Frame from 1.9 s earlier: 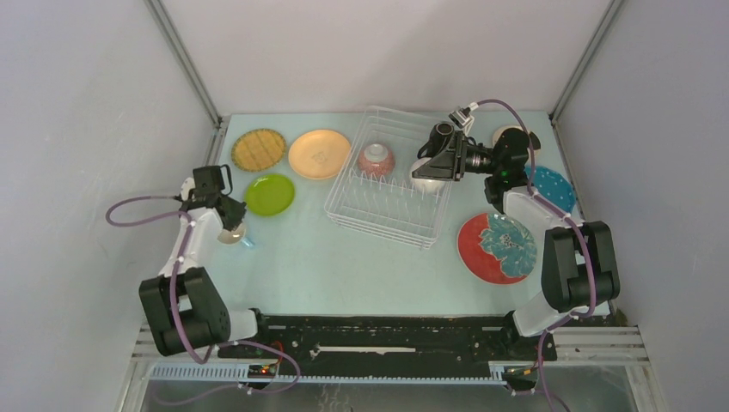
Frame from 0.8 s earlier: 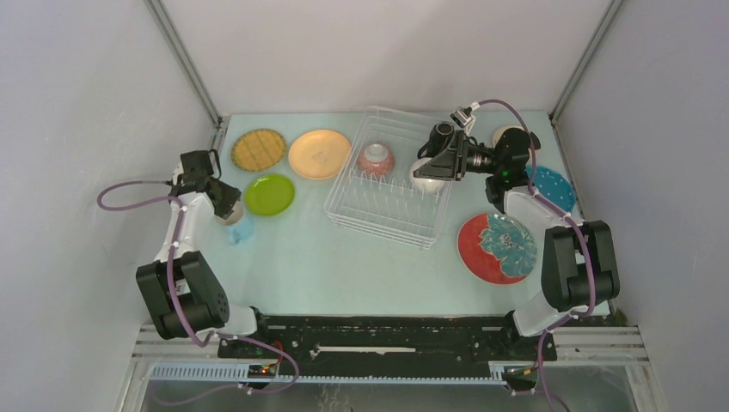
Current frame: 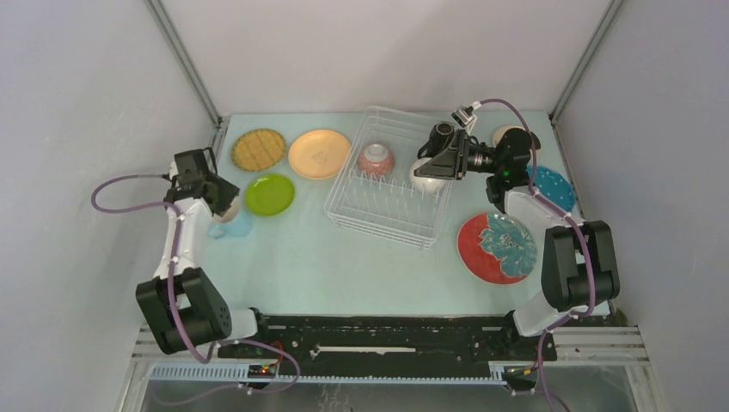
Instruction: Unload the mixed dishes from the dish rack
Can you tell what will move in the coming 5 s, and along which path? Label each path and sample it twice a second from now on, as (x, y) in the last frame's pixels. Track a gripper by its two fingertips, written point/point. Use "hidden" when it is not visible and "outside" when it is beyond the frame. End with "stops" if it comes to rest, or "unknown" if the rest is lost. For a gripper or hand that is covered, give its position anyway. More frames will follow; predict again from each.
black mug: (437, 141) (437, 141) (437, 142) (437, 143) (437, 145) (437, 145) (436, 145) (436, 145) (435, 143) (430, 133) (423, 146)
robot's left gripper: (229, 204)/(235, 194) (234, 202)/(250, 187) (243, 194)/(270, 187) (252, 194)/(278, 188) (253, 193)/(279, 188) (253, 194)/(279, 188) (254, 194)/(279, 188) (255, 195)/(280, 189) (255, 195)/(280, 189) (256, 196)/(281, 189) (278, 193)/(298, 189)
robot's right gripper: (417, 170)/(414, 171) (420, 171)/(418, 170) (425, 162)/(433, 159) (411, 160)/(431, 148) (426, 135)/(449, 124) (431, 134)/(456, 129) (427, 133)/(453, 129) (426, 136)/(450, 133) (425, 135)/(447, 133) (425, 115)/(445, 118) (423, 130)/(437, 141)

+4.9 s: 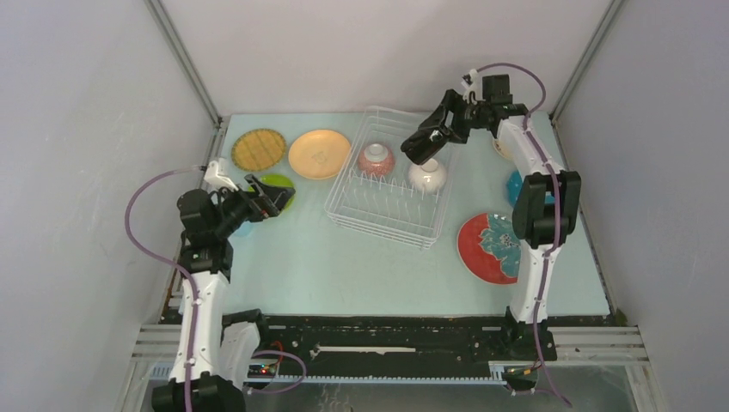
black mug: (423, 145) (424, 156) (424, 165) (423, 161) (421, 164) (397, 170) (354, 188) (302, 220) (284, 226) (281, 231) (283, 232)
robot's left gripper: (272, 193)/(293, 189) (346, 191)/(363, 199) (395, 177)/(412, 183) (417, 168)/(423, 170) (423, 170)/(423, 170) (396, 174)/(396, 174) (354, 195)/(354, 195) (306, 224)/(306, 224) (289, 230)/(289, 230) (284, 233)/(286, 234) (281, 232)/(290, 233)
robot's right gripper: (423, 127)/(438, 137) (430, 137)/(438, 151) (428, 147)/(432, 161) (426, 145)/(429, 160) (428, 143)/(429, 159) (427, 149)/(427, 162) (427, 152)/(427, 162) stops

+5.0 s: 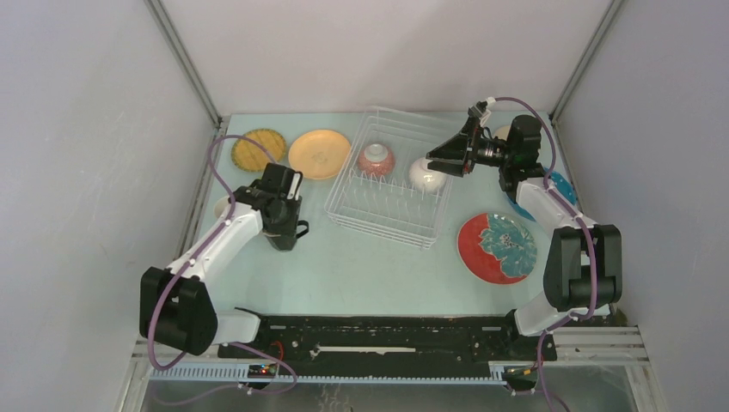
pink bowl with patterned interior: (376, 160) (376, 160) (376, 160) (376, 160) (376, 160) (376, 160) (376, 160) (380, 153) (385, 146) (397, 137) (397, 137)
robot's left gripper: (280, 231)/(291, 233) (269, 210)/(288, 213) (252, 203)/(288, 207) (252, 203)/(288, 206) (253, 200)/(289, 205) (251, 200)/(287, 204) (253, 199)/(289, 204) (285, 181)/(315, 186) (338, 153)/(360, 145) (367, 137)/(390, 129) (376, 123)/(399, 120)
robot's right gripper: (428, 154)/(429, 164) (428, 154)/(429, 164) (428, 156)/(429, 164) (408, 148)/(418, 150) (386, 141)/(405, 139) (379, 144)/(398, 145) (378, 149)/(394, 150) (394, 140)/(399, 142) (399, 139)/(402, 140) (412, 141)/(414, 142) (413, 142)/(415, 142)

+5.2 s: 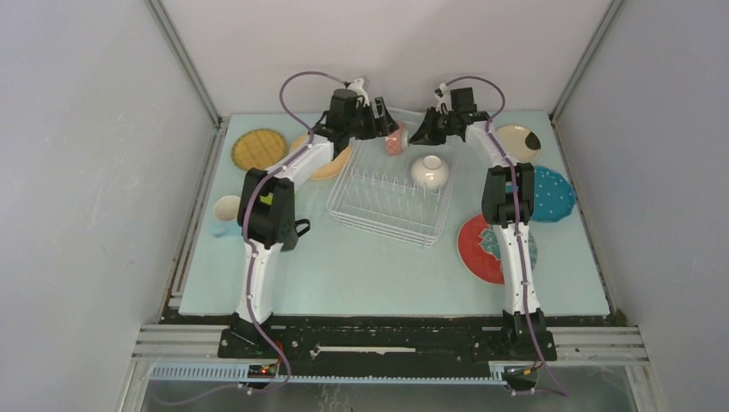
pink bowl with patterned interior: (396, 138) (397, 138) (395, 133) (391, 127) (384, 128) (371, 178) (349, 254) (334, 258) stops
robot's left gripper: (379, 129)/(398, 126) (391, 137)/(399, 133) (399, 129)/(399, 129) (396, 127)/(396, 127) (384, 118)/(384, 118) (375, 182)/(375, 182) (359, 267)/(359, 267) (350, 273)/(350, 273) (349, 266)/(360, 276) (353, 230)/(379, 249) (384, 155)/(407, 158)
robot's right gripper: (413, 142)/(415, 142) (413, 143)/(415, 143) (414, 147)/(418, 148) (424, 120)/(431, 120) (432, 153)/(438, 148) (442, 207)/(451, 187) (444, 216)/(452, 191) (445, 215)/(454, 191) (445, 216)/(454, 190) (443, 213)/(454, 190) (448, 195)/(465, 182)

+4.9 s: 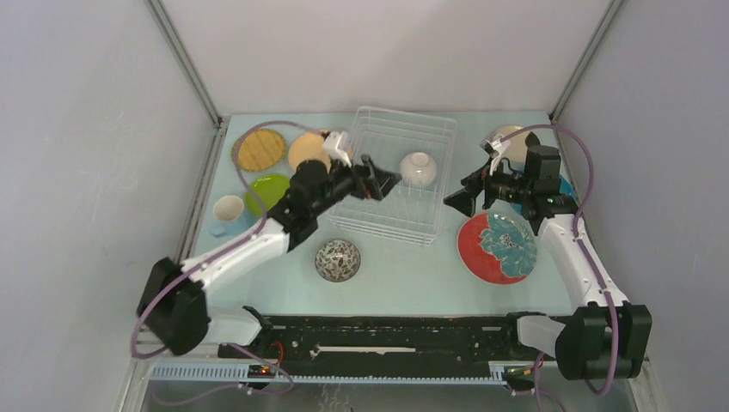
white bowl: (418, 170) (418, 170) (418, 170) (416, 170) (403, 168) (401, 167) (397, 164) (393, 160) (388, 157) (385, 157) (382, 156)
robot's left gripper: (376, 171)/(400, 176) (396, 146)/(417, 143) (399, 159)/(418, 157) (401, 160)/(412, 159) (395, 154)/(396, 154) (393, 153)/(393, 153) (390, 153)/(390, 153) (384, 152)/(384, 152) (374, 152)/(374, 152) (368, 154)/(368, 154) (366, 155)/(366, 155)
robot's right gripper: (445, 199)/(462, 182) (450, 194)/(468, 186) (450, 193)/(469, 185) (450, 193)/(468, 186) (449, 197)/(467, 190) (449, 198)/(466, 189) (449, 198)/(466, 189) (449, 198)/(466, 189) (449, 197)/(466, 189) (448, 198)/(465, 189) (423, 185)/(438, 173)

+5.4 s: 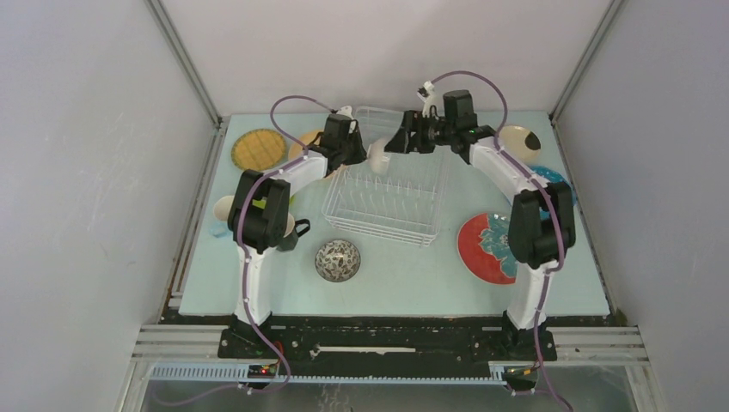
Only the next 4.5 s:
white bowl: (379, 156) (386, 153) (392, 150) (419, 145) (458, 138) (489, 157) (495, 180) (480, 170) stops
robot's left gripper: (366, 155)/(366, 155) (366, 157)/(366, 157) (365, 158)/(370, 157) (337, 128)/(355, 127) (291, 169)/(323, 176) (284, 176)/(318, 184) (284, 177)/(317, 184) (284, 177)/(317, 184) (273, 175)/(307, 181) (211, 179)/(252, 181)
robot's right gripper: (386, 149)/(402, 148) (381, 146)/(390, 150) (384, 145)/(384, 145) (403, 129)/(403, 129) (453, 145)/(453, 145) (480, 166)/(480, 166) (479, 185)/(479, 185) (469, 187)/(479, 181) (494, 163)/(517, 149) (521, 171)/(557, 155)

